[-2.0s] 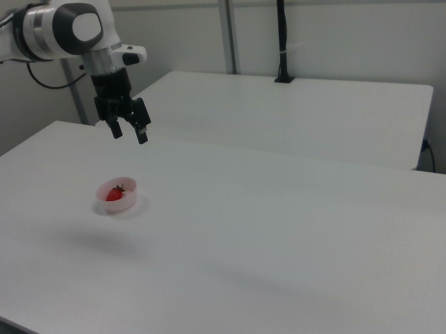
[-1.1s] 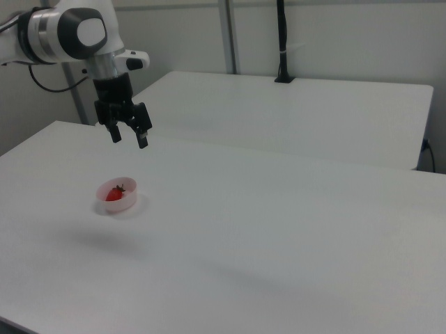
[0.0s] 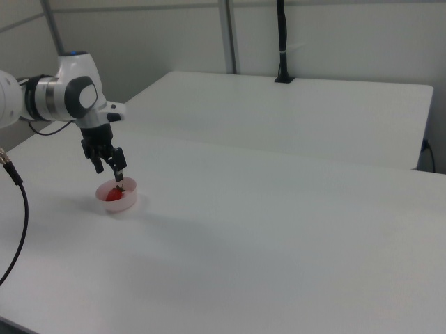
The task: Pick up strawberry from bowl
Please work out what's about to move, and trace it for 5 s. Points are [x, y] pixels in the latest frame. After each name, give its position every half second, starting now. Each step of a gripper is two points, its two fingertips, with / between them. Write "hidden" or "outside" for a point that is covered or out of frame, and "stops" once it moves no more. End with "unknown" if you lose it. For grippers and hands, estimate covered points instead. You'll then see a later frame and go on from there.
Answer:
gripper: [120, 180]/[102, 172] [122, 193]/[106, 186] [127, 199]/[112, 192] [125, 199]/[114, 194] [122, 189]/[111, 184] [125, 186]/[111, 180] [128, 193]/[111, 186] [129, 202]/[111, 195] [128, 205]/[113, 199] [126, 197]/[115, 193] [124, 184]/[113, 180]

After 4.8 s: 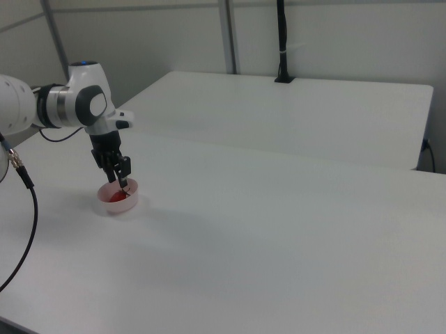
red strawberry: [118, 198] [118, 198] [118, 197] [118, 196] [117, 196] [117, 198] [117, 197] [116, 196] [115, 194] [120, 186] [157, 192]
gripper: [125, 187]/[114, 183] [127, 190]/[110, 184] [131, 200]/[113, 193] [129, 204]/[116, 199] [129, 204]/[117, 199] [127, 189]/[114, 184] [130, 199]/[112, 193] [128, 204]/[119, 200] [128, 200]/[120, 197] [127, 188]/[118, 185] [161, 182]/[151, 181]

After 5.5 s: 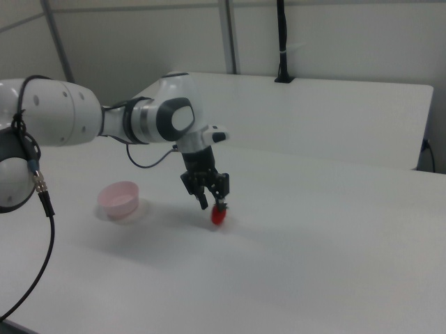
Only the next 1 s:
gripper: [222, 211]/[208, 209] [232, 202]/[206, 200] [199, 157]/[173, 155]

